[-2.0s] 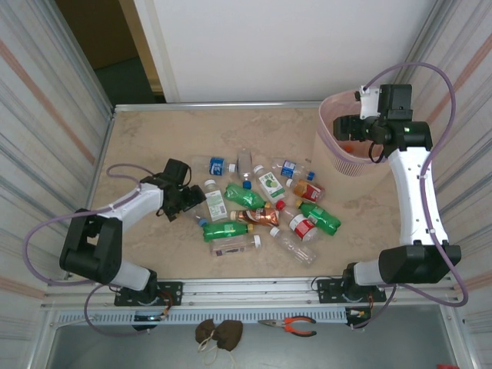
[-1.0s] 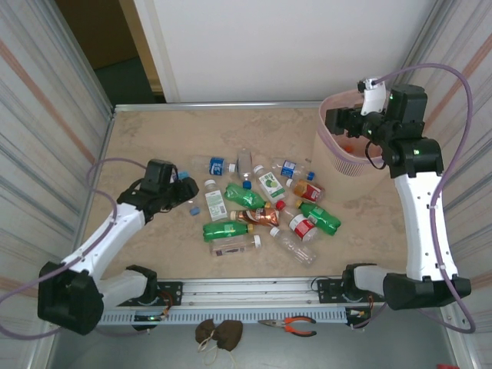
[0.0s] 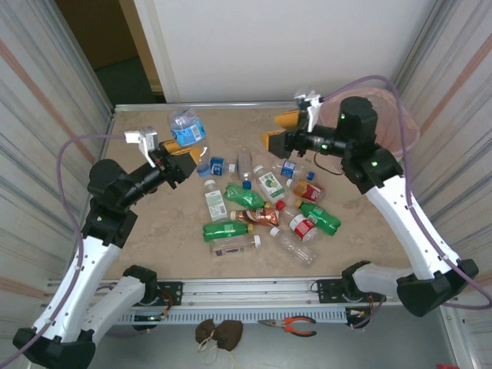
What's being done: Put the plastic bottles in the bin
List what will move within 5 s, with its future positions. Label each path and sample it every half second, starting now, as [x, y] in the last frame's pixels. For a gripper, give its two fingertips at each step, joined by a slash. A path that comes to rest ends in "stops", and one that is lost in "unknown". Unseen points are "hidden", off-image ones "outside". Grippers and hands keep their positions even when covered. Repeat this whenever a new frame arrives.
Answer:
clear bottle with light blue label and cap: [190, 139] [200, 133] [208, 128] [231, 111] [316, 85] [354, 106] [355, 127] [356, 148] stops
robot's left gripper: [192, 143]/[200, 150] [208, 133]/[213, 145] [211, 129]/[217, 142] [202, 128]/[212, 148] [200, 135]/[212, 153] [202, 139]/[216, 156] [210, 148]/[226, 163] [210, 153]/[226, 167] [210, 158]/[227, 166] [201, 159]/[220, 155] [191, 168]/[206, 154]
robot's right gripper: [263, 135]/[275, 120] [221, 163]/[226, 144] [216, 162]/[218, 151] [234, 143]/[236, 136] [310, 113]/[319, 110] [358, 136]/[368, 133] [376, 152]/[387, 148] [372, 160]/[388, 153] [373, 154]/[396, 145] [362, 141]/[389, 132] [347, 124]/[377, 118]

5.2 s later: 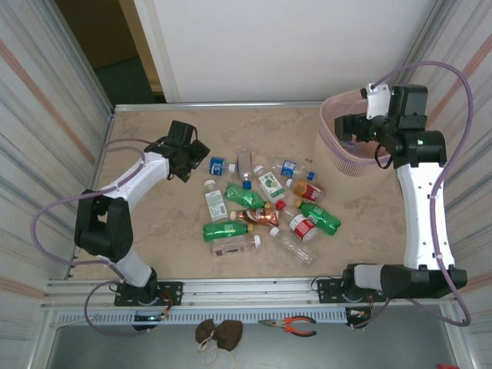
clear bottle with blue label and white cap: [213, 165] [213, 165] [213, 165] [211, 159] [209, 138] [211, 115] [227, 121] [243, 136] [246, 139] [251, 132] [314, 98]
robot's left gripper: [191, 171]/[204, 154] [201, 174]/[208, 153] [205, 175]/[209, 157] [204, 169]/[207, 155] [197, 137]/[203, 124] [201, 111]/[210, 107] [224, 116]/[229, 125] [241, 129]/[242, 145] [242, 132]/[244, 148] [240, 126]/[243, 150] [229, 126]/[237, 149]
robot's right gripper: [340, 122]/[369, 117] [334, 118]/[362, 112] [332, 119]/[361, 113] [329, 121]/[358, 114] [321, 122]/[349, 114] [304, 124]/[327, 112] [276, 138]/[291, 115] [247, 161]/[254, 133] [242, 159]/[247, 139] [243, 154]/[248, 138] [301, 103]/[314, 101]

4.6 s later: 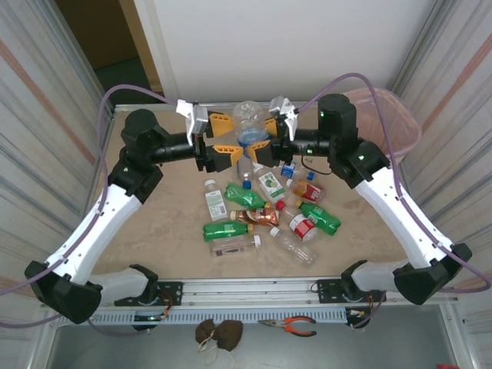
clear bottle with blue label and white cap: [252, 131] [322, 100] [355, 113] [356, 130] [354, 134] [352, 139] [351, 141] stops
robot's left gripper: [237, 126]/[242, 150] [229, 126]/[237, 149] [228, 130]/[237, 152] [225, 130]/[235, 151] [220, 136]/[233, 152] [210, 143]/[226, 152] [200, 158]/[218, 160] [194, 183]/[213, 181] [201, 198]/[223, 194] [206, 210]/[228, 205] [207, 214]/[225, 210]
robot's right gripper: [249, 147]/[254, 132] [317, 97]/[329, 99] [354, 109]/[360, 123] [350, 125]/[354, 140] [347, 135]/[350, 149] [349, 131]/[353, 151] [361, 119]/[365, 141] [368, 117]/[376, 139] [370, 117]/[378, 139] [374, 121]/[380, 143] [378, 123]/[383, 144]

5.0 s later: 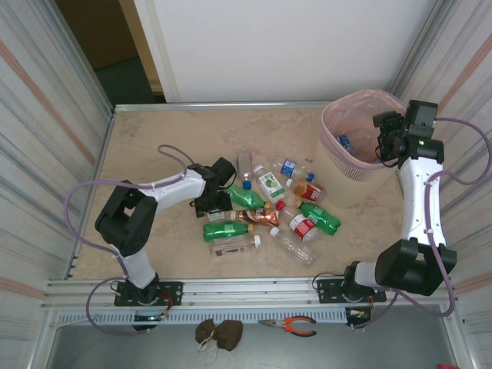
square clear bottle with white label: [214, 201] [206, 191] [215, 151] [238, 147] [245, 155] [245, 156] [247, 152] [268, 133] [333, 98] [354, 120] [352, 142]
robot's left gripper: [207, 214]/[225, 210] [200, 202]/[217, 198] [210, 165]/[227, 166] [240, 151]/[246, 166] [248, 159]/[248, 181] [249, 159]/[248, 182] [249, 157]/[249, 179] [237, 148]/[243, 176] [233, 148]/[241, 176] [237, 153]/[244, 179] [238, 153]/[246, 178]
robot's right gripper: [378, 123]/[383, 144] [371, 116]/[380, 136] [353, 101]/[364, 110] [293, 125]/[302, 113] [260, 169]/[262, 135] [247, 170]/[250, 140] [246, 165]/[248, 144] [261, 139]/[271, 122] [330, 99]/[349, 95] [346, 125]/[364, 120] [343, 153]/[358, 147]

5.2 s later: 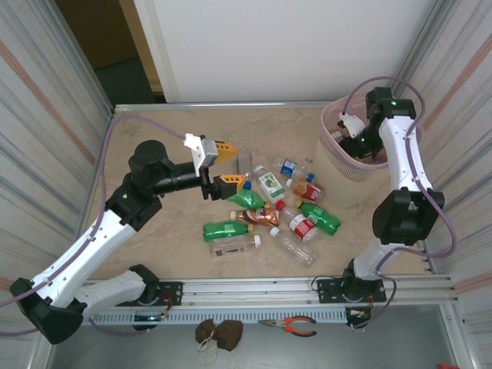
blue-capped bottle with red flower label: [244, 168] [244, 168] [244, 168] [244, 168] [244, 168] [244, 168] [242, 167] [237, 167] [235, 167] [233, 153] [232, 132]
robot's left gripper: [238, 154]/[246, 178] [237, 155]/[245, 178] [235, 154]/[244, 175] [228, 152]/[244, 163] [227, 155]/[246, 156] [234, 161]/[252, 159] [234, 171]/[250, 169] [230, 172]/[246, 169] [230, 176]/[244, 173] [227, 167]/[240, 165] [230, 137]/[243, 139]
robot's right gripper: [340, 161]/[354, 155] [334, 167]/[351, 161] [337, 157]/[358, 149] [346, 143]/[373, 137] [362, 127]/[390, 130] [362, 129]/[389, 133] [362, 131]/[389, 135] [361, 131]/[387, 136] [361, 131]/[387, 135] [358, 126]/[383, 130] [331, 122]/[354, 122]

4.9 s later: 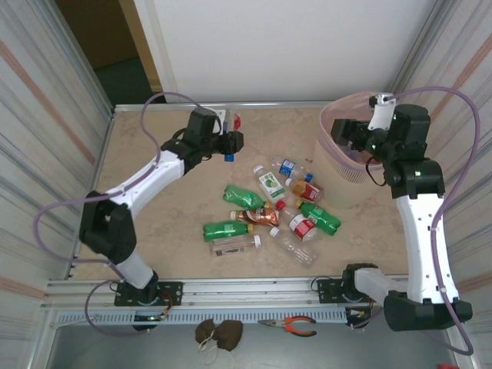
blue-capped bottle with red flower label: [230, 135] [240, 126] [250, 133] [256, 139] [258, 140] [260, 139] [288, 124] [346, 109] [377, 128] [379, 145] [371, 151]
robot's left gripper: [228, 139]/[241, 140] [244, 130]/[251, 139] [259, 140]/[259, 157] [264, 145]/[262, 165] [264, 146]/[263, 166] [264, 144]/[262, 166] [250, 139]/[255, 171] [242, 144]/[251, 172] [238, 146]/[248, 173] [237, 150]/[246, 177] [231, 150]/[242, 176]
robot's right gripper: [337, 122]/[361, 123] [301, 121]/[318, 111] [271, 136]/[280, 112] [254, 146]/[259, 117] [254, 144]/[256, 123] [254, 141]/[257, 125] [278, 119]/[286, 106] [351, 89]/[366, 88] [381, 119]/[392, 125] [378, 149]/[386, 158] [374, 149]/[387, 165]

